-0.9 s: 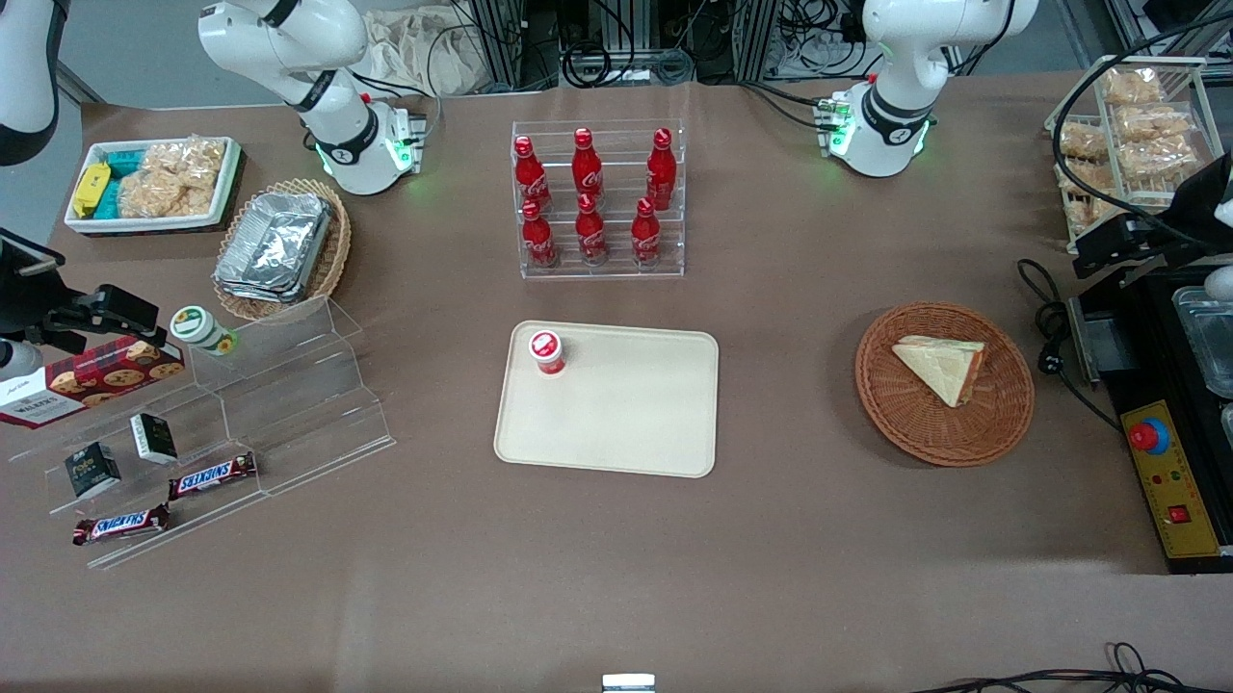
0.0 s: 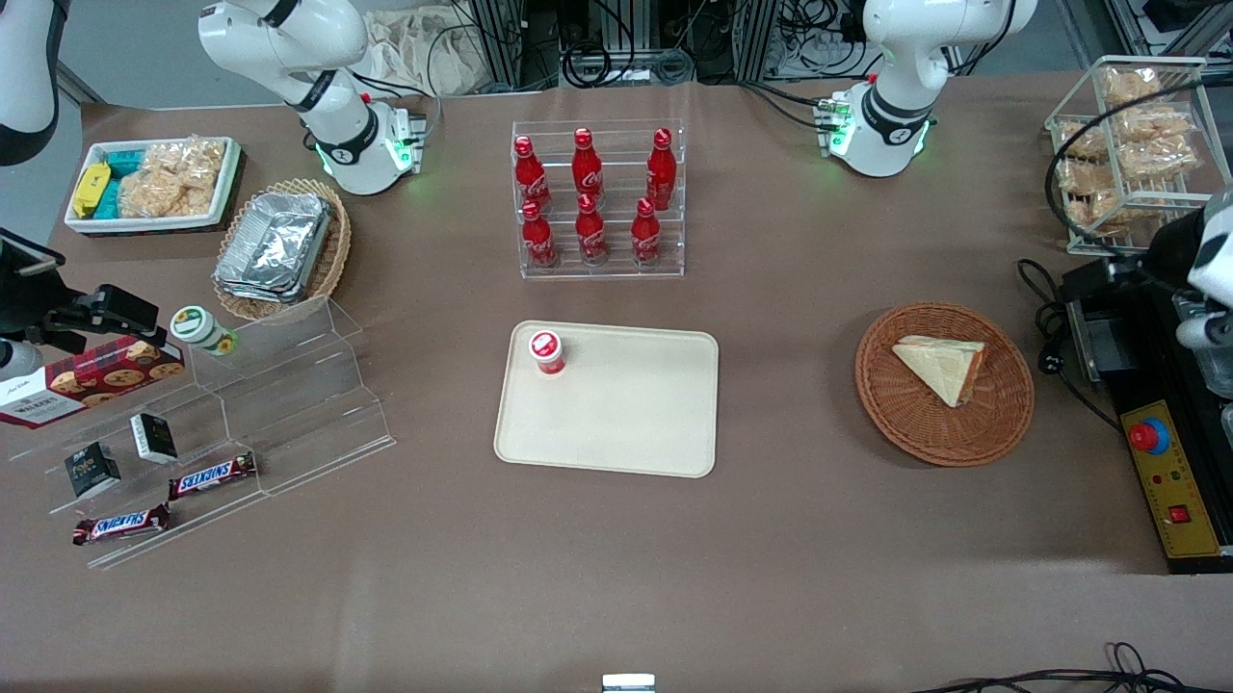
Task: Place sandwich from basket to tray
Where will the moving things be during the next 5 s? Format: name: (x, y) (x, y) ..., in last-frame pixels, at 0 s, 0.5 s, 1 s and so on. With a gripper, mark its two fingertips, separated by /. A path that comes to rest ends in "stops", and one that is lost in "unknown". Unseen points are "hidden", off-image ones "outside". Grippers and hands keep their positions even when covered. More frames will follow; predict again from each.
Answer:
triangular sandwich: (944, 366) (944, 366) (944, 366) (941, 370) (939, 375) (975, 374) (949, 320) (818, 301) (704, 348) (692, 392) (692, 396)
gripper: (1065, 307)/(1136, 296) (1023, 359)/(1074, 342) (970, 377)/(1012, 358) (951, 379)/(988, 360) (957, 382)/(970, 375) (990, 389)/(998, 386) (977, 324)/(988, 322) (817, 291)/(829, 289) (720, 364)/(730, 362) (695, 406)/(705, 405) (678, 410)/(703, 406)

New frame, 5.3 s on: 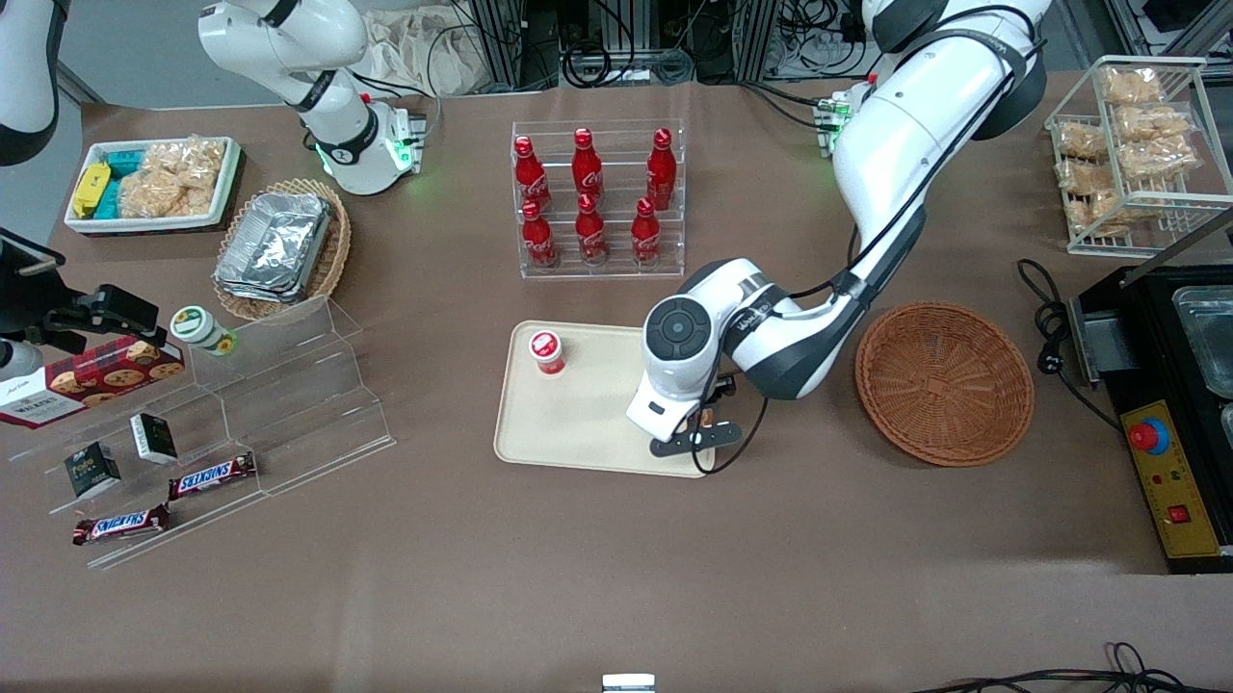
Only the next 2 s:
gripper: (667, 416)/(711, 407) (720, 425)/(778, 401) (841, 399)/(906, 370) (982, 354)/(1057, 334) (1054, 293)/(1133, 280)

